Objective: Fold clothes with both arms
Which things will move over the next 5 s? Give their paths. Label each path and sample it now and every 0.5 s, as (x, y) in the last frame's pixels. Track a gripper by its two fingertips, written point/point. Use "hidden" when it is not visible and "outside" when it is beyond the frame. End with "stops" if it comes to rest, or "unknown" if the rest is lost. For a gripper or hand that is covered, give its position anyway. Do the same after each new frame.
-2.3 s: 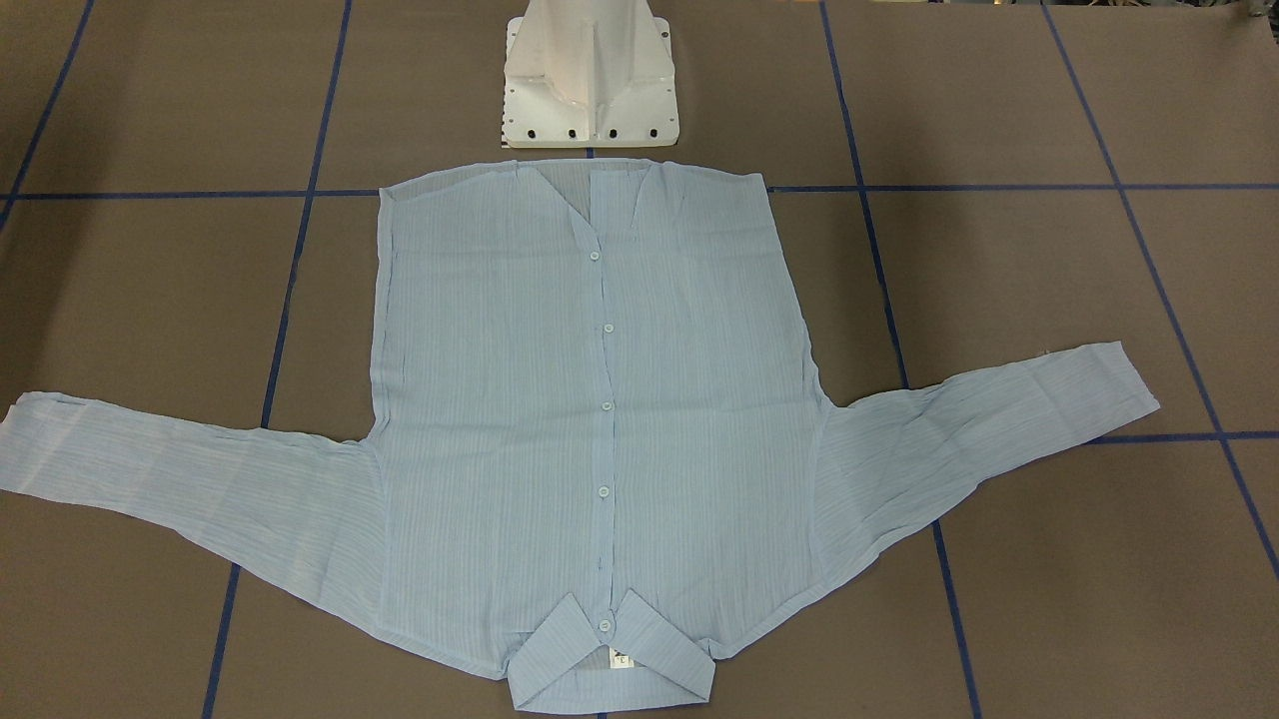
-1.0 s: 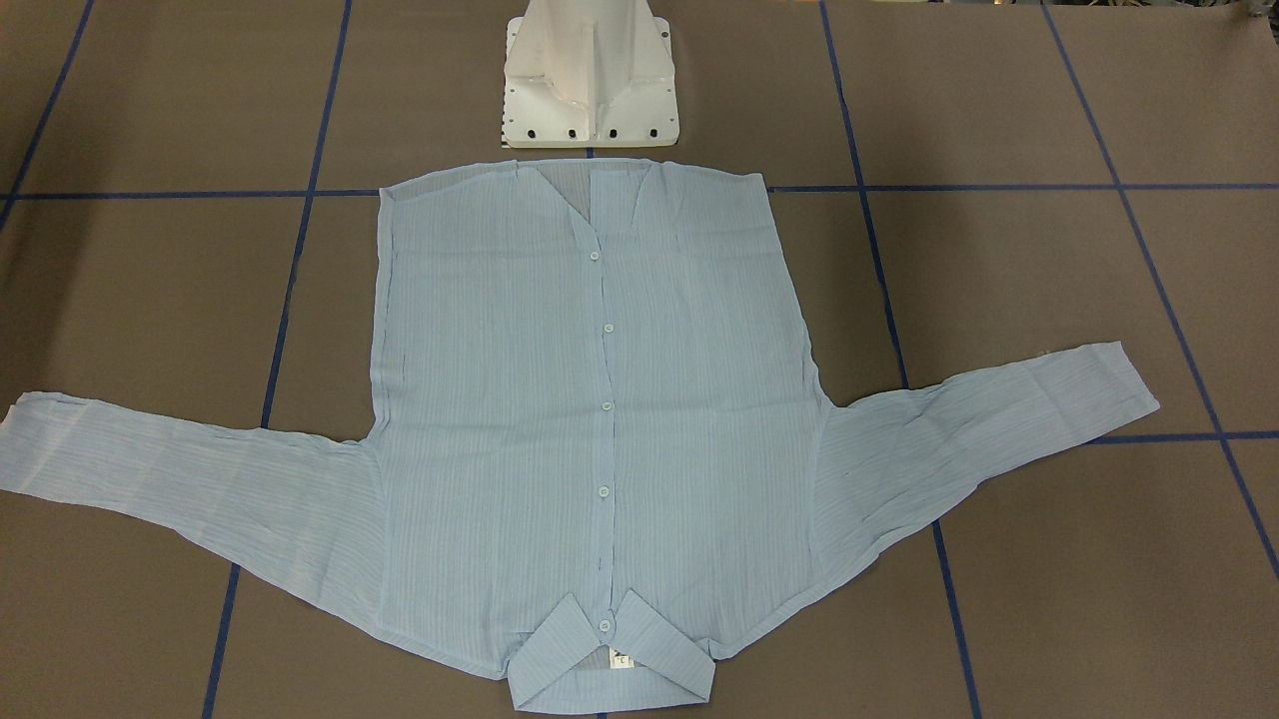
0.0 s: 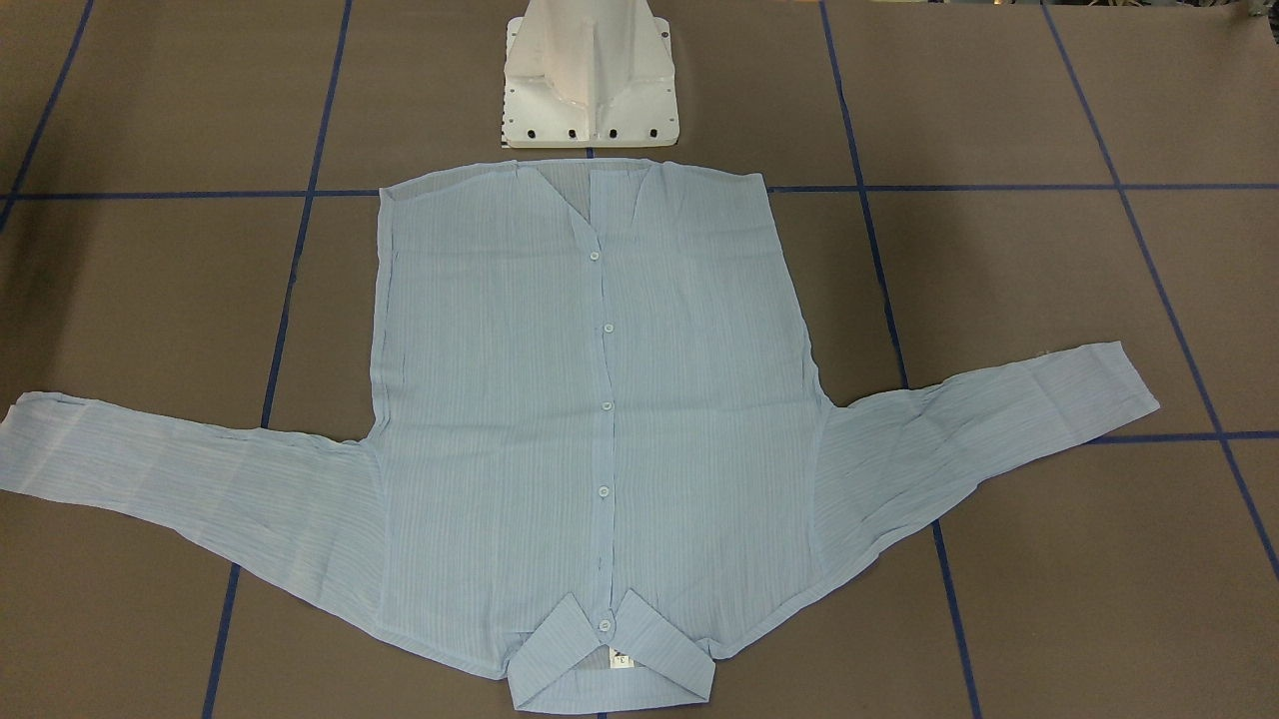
robot's right gripper: outside outside outside (11, 408)/outside (21, 415)/outside (36, 412)/outside (52, 410)/outside (52, 414)/(5, 420) (49, 416)/(8, 421) (44, 414)/(3, 418) (39, 411)/outside

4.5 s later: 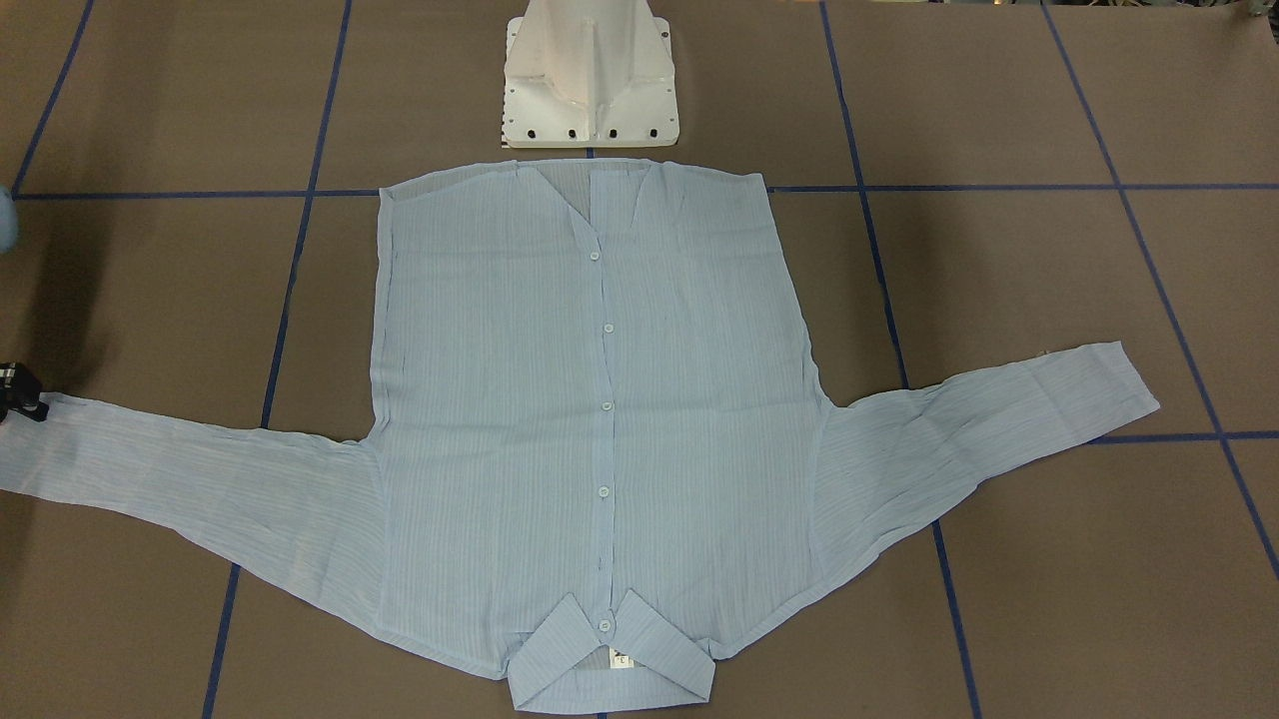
light blue button-up shirt: (576, 435) (576, 435) (576, 435) (573, 435) (579, 435) (594, 434) (610, 433) (639, 432) stops
robot's right gripper: (44, 414)/(3, 418) (39, 411)/outside (36, 412)/(4, 415) (14, 416)/(3, 417) outside (50, 410)/(48, 411) (267, 404)/(265, 405) (553, 418)/(551, 419) (646, 425)/(644, 426) (689, 426)/(681, 429) (747, 406)/(680, 432)

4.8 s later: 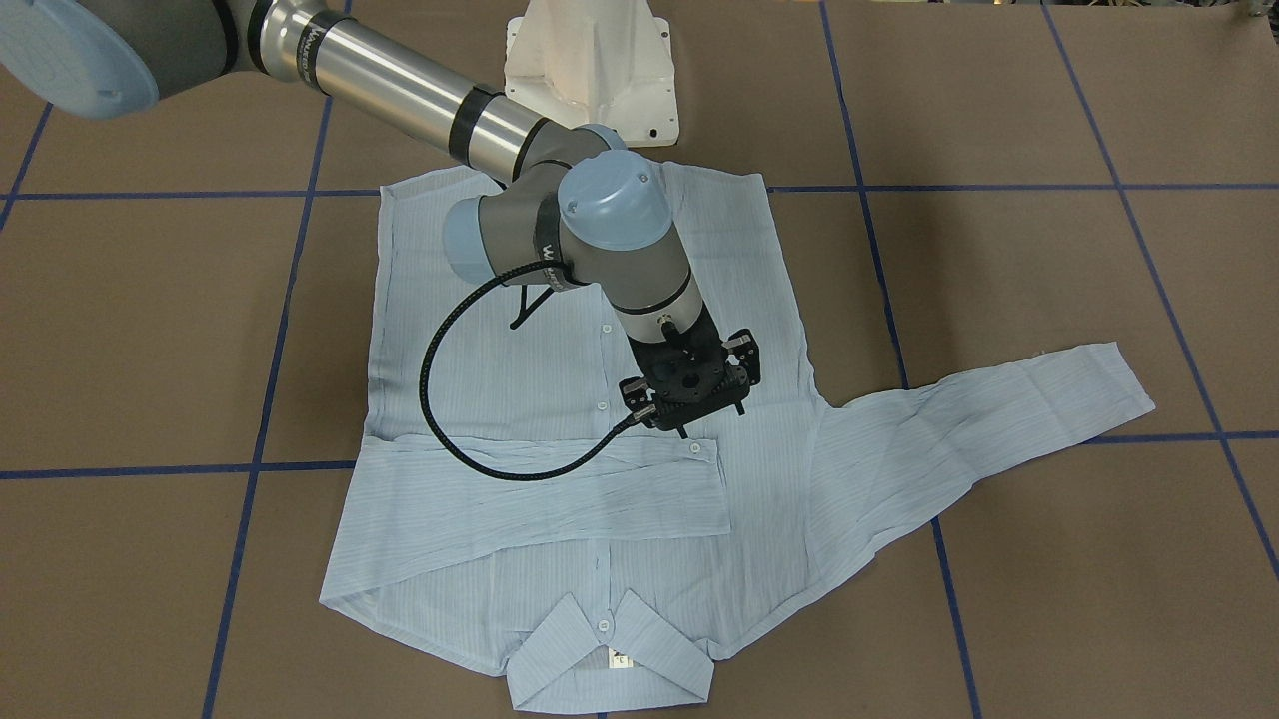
robot's left gripper: outside outside outside/(1214, 305) (1189, 326)/(1135, 334) (1165, 336)/(1116, 349) (1143, 339)/(1099, 349) (1134, 341)/(1093, 350) (1127, 344)/(1096, 351) (1126, 346)/(1095, 353) (1124, 347)/(1097, 353) (1112, 350)/(1103, 352)
robot's right gripper: (732, 414)/(688, 433) (743, 392)/(667, 416) (647, 353)/(564, 368) (553, 326)/(471, 341) (537, 327)/(454, 341) stops

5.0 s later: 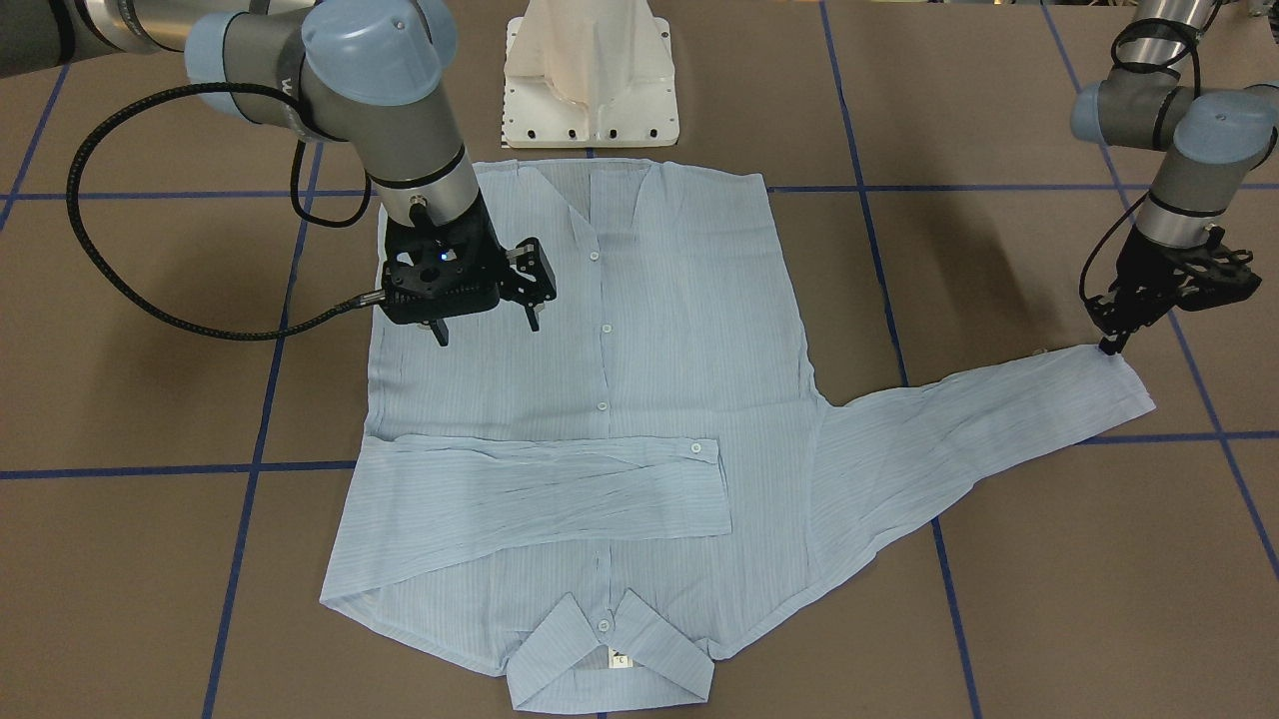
light blue button-up shirt: (643, 431) (642, 431) (640, 431) (623, 431) (606, 430) (597, 428) stops
robot's left gripper: (1110, 351)/(1104, 352) (1098, 351)/(1097, 351) (1076, 352)/(1075, 352) (1013, 399)/(1012, 399) (814, 413)/(813, 413) (604, 374)/(603, 375) (569, 359)/(568, 359) (511, 370)/(496, 371) (562, 361)/(497, 360) (637, 319)/(567, 318) (728, 271)/(661, 270)
robot's right gripper: (532, 327)/(449, 341) (524, 331)/(440, 344) (476, 331)/(391, 344) (391, 341)/(305, 352) (306, 348)/(218, 361) (292, 350)/(203, 363) (292, 353)/(204, 366) (293, 354)/(204, 366) (294, 345)/(207, 358) (295, 314)/(210, 324) (377, 273)/(306, 281)

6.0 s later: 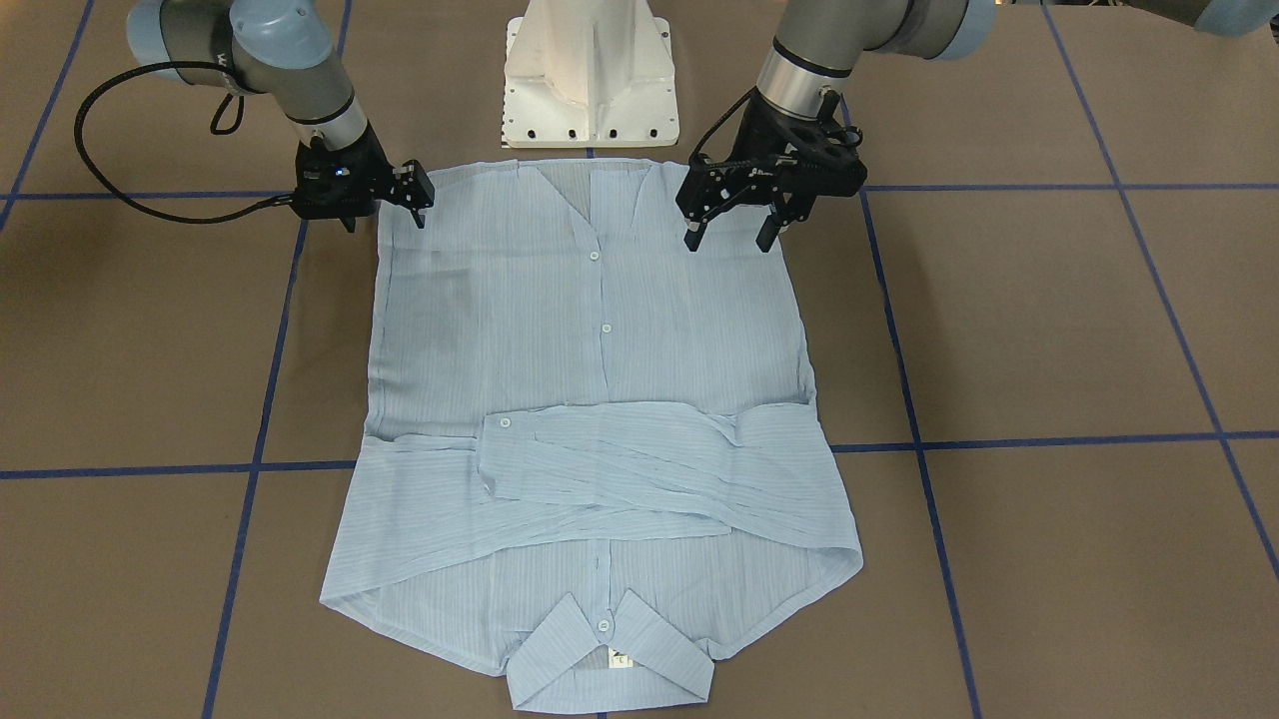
robot's left gripper: (757, 250)/(692, 248) (756, 248)/(691, 246) (757, 249)/(692, 247) (756, 247)/(693, 245) (756, 247)/(693, 245) (755, 247)/(692, 245) (755, 249)/(695, 247) (768, 229)/(714, 232) (775, 189)/(728, 197) (775, 184)/(735, 192) (773, 185)/(738, 192)
robot's right gripper: (417, 218)/(353, 222) (417, 208)/(363, 211) (414, 207)/(370, 209) (401, 203)/(373, 205) (392, 205)/(379, 206) (393, 205)/(383, 205) (394, 201)/(394, 201) (395, 212)/(395, 212) stops

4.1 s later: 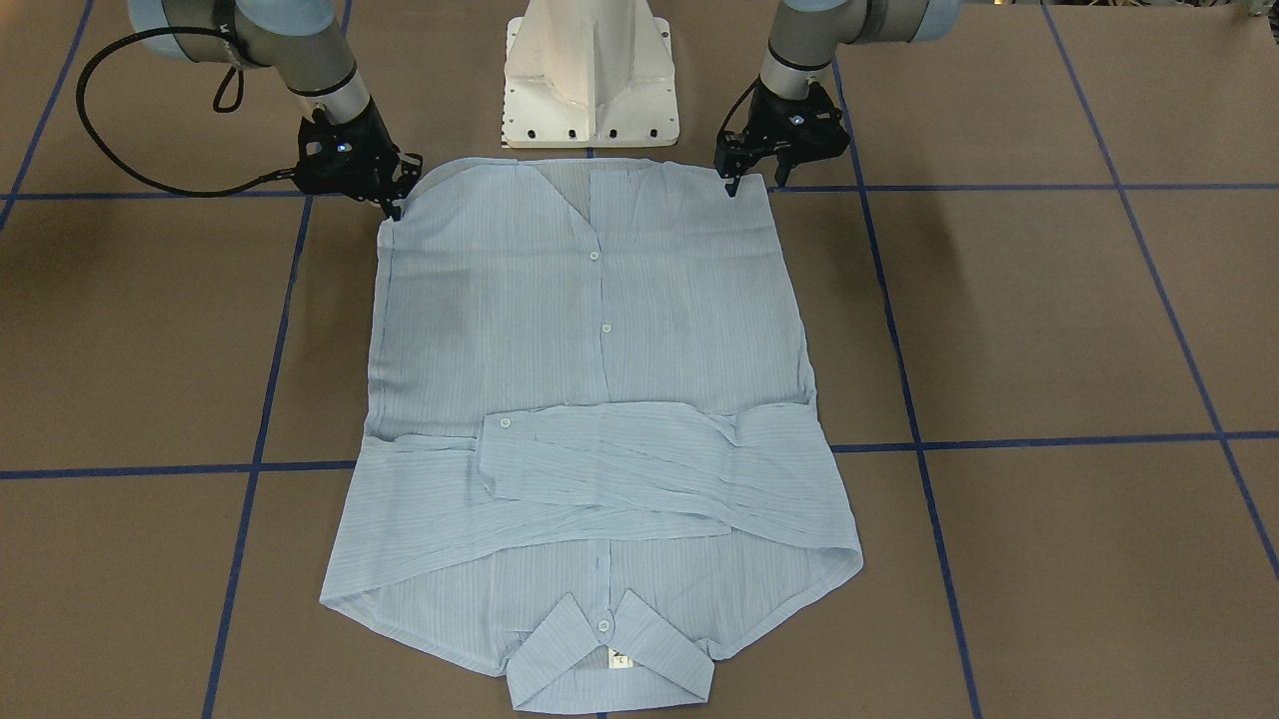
robot's left gripper: (775, 186)/(730, 194) (774, 184)/(736, 192) (773, 185)/(738, 192) (774, 187)/(741, 194) (770, 188)/(744, 194) (766, 189)/(747, 194) (757, 190)/(751, 191) (751, 184)/(751, 184) (769, 198)/(769, 198) (779, 206)/(779, 206) (779, 204)/(779, 204)
robot's right gripper: (396, 217)/(396, 217) (402, 214)/(402, 214) (405, 214)/(405, 214) (406, 213)/(406, 213) (406, 213)/(406, 213) (405, 213)/(405, 213) (404, 214)/(404, 214) (400, 210)/(400, 210) (378, 216)/(378, 216) (366, 220)/(366, 220) (349, 221)/(349, 221)

